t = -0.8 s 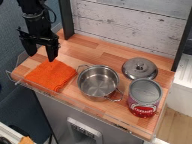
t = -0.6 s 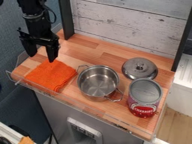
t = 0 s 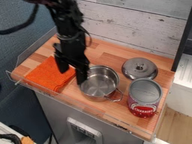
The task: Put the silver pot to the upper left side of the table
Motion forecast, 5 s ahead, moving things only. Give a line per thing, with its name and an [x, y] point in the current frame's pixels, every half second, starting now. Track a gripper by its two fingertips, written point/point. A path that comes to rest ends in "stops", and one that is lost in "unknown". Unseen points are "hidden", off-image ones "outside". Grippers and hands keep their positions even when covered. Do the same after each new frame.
silver pot: [99, 83] [99, 83] [98, 84] [96, 84] [95, 76] [95, 66] [100, 66] [102, 67] [102, 67] [102, 67] [99, 66]
black robot gripper: [63, 72]/[80, 84] [78, 83]/[94, 97] [83, 91]/[97, 106] [87, 95]/[97, 109] [94, 82]/[101, 90] [99, 66]/[102, 67] [87, 52]/[89, 53] [77, 49]/[80, 51] [87, 58]/[98, 65] [98, 71]/[112, 83] [101, 76]/[110, 83]

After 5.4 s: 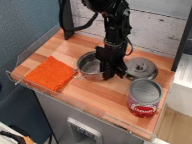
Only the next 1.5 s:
silver pot: [96, 66] [83, 54] [76, 51] [70, 49]
black robot gripper: [104, 77]/[107, 80] [92, 61]/[95, 63] [84, 57]/[89, 60] [78, 54]/[85, 57]

